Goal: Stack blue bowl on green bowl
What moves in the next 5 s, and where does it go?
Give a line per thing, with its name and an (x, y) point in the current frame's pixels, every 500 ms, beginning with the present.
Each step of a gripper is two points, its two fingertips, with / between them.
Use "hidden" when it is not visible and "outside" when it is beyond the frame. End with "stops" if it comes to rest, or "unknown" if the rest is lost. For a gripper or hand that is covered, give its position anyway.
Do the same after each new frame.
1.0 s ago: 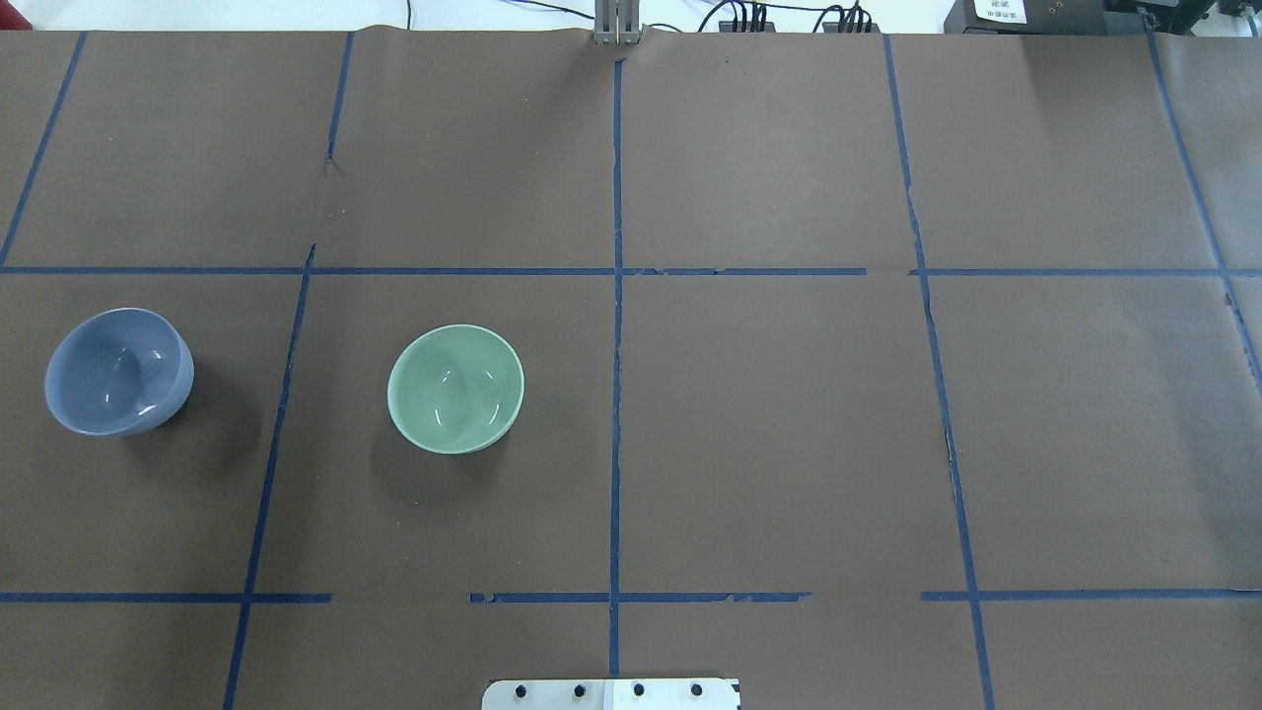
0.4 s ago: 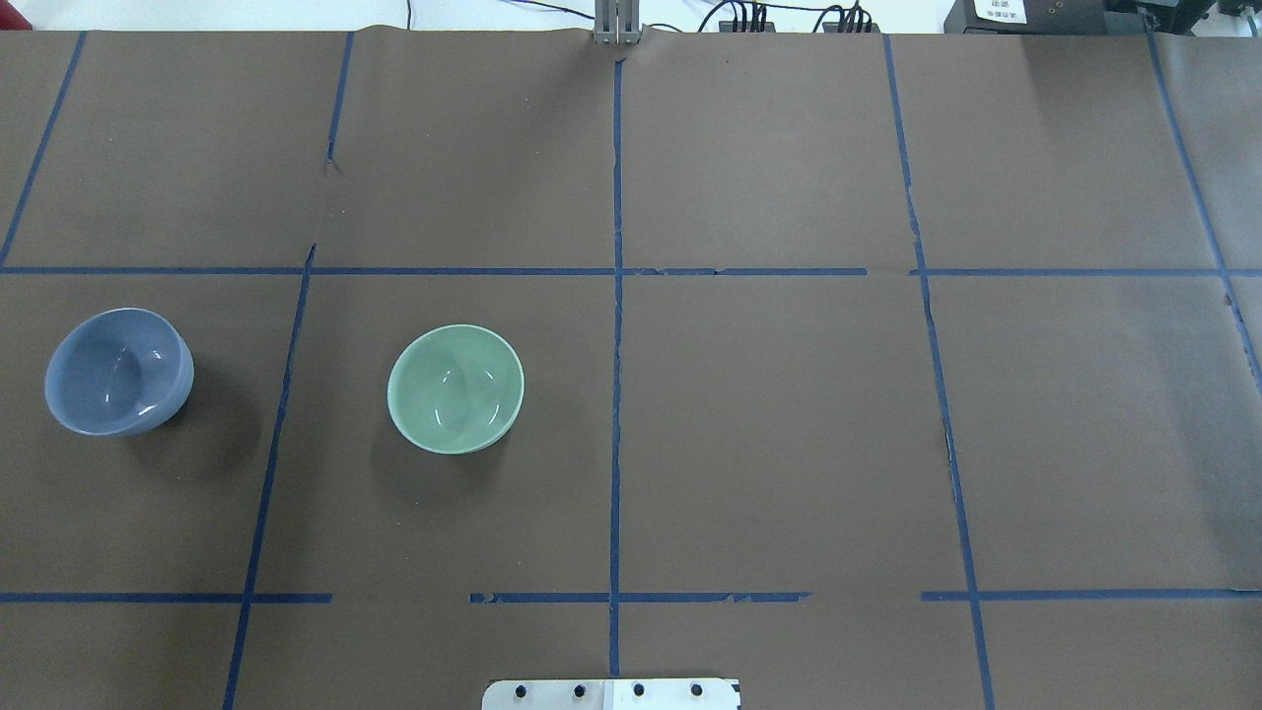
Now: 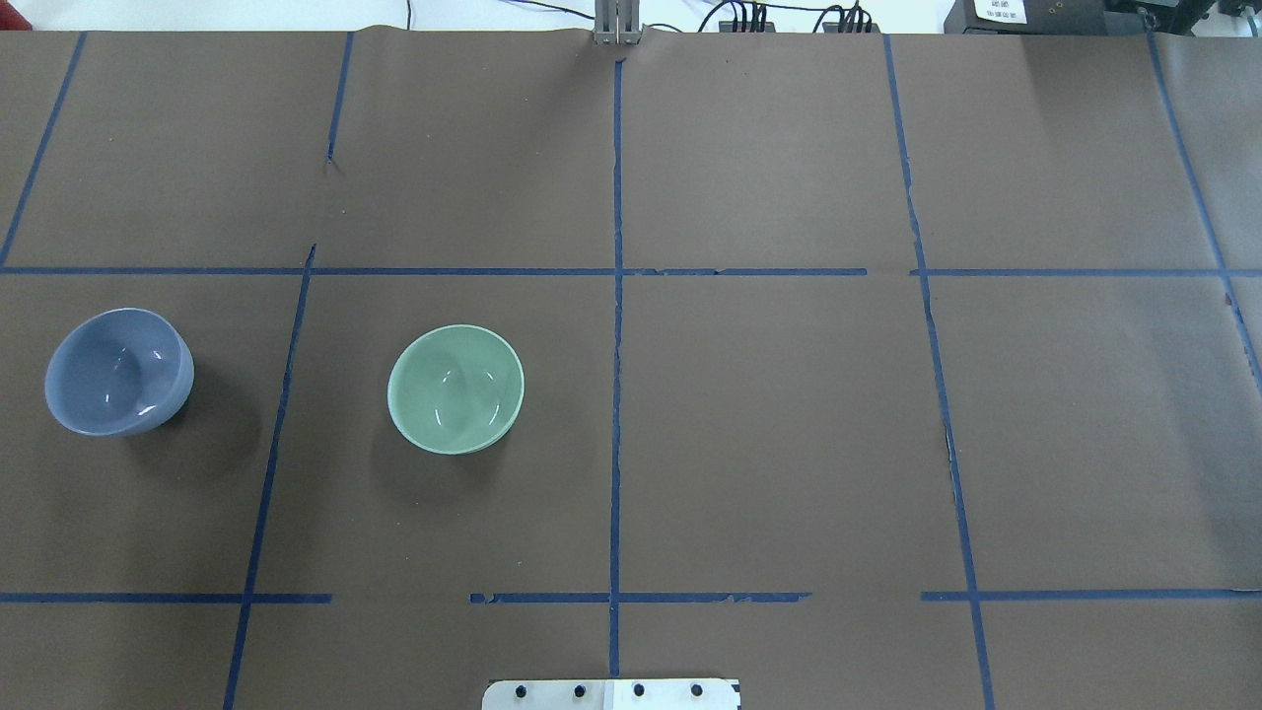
blue bowl: (118, 371) (118, 371) (120, 371) (122, 372) (124, 373) (176, 344) (239, 330) (331, 353) (423, 376) (451, 385) (452, 389)
robot's left gripper: outside outside outside/(38, 349) (12, 368)/(80, 366) (54, 369)/(60, 369) (61, 351)/(64, 351) (190, 348)/(193, 348) (351, 393)/(354, 392) (379, 400)/(382, 399) (384, 411)/(387, 410) (383, 416)/(396, 411)

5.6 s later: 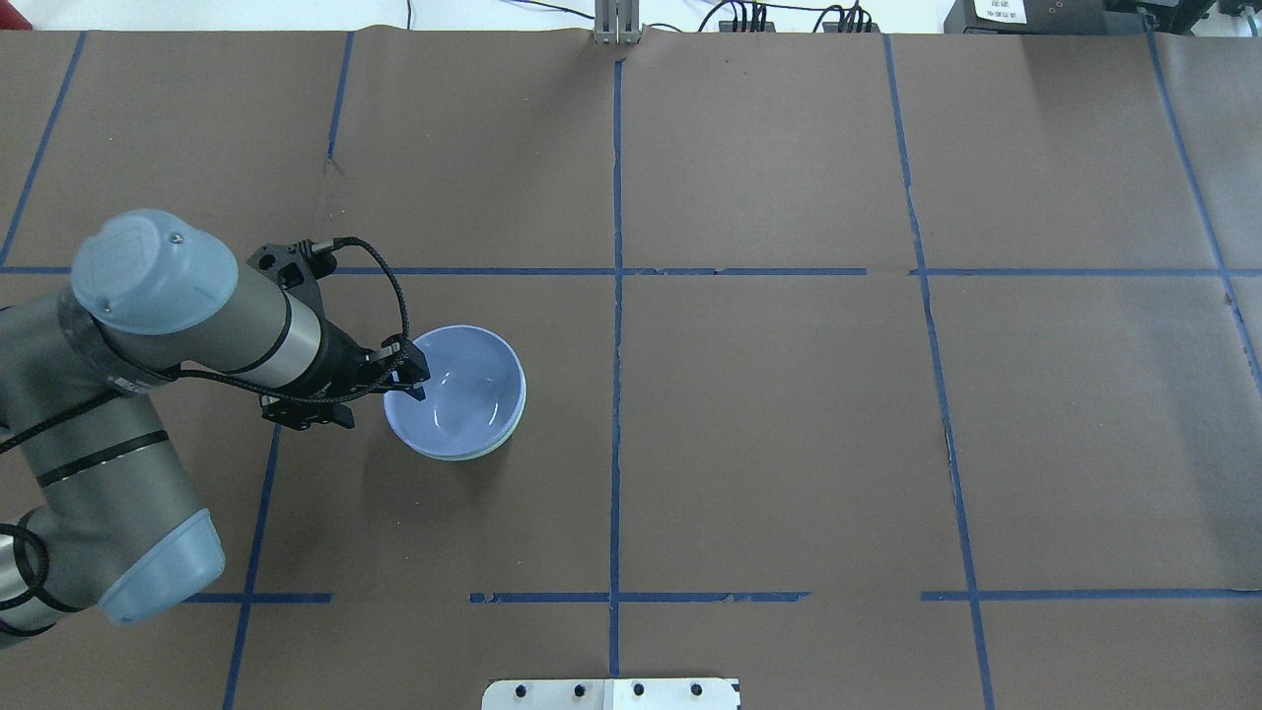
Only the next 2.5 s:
robot's left gripper: (326, 398)/(398, 374) (103, 314)/(184, 316) outside outside outside outside

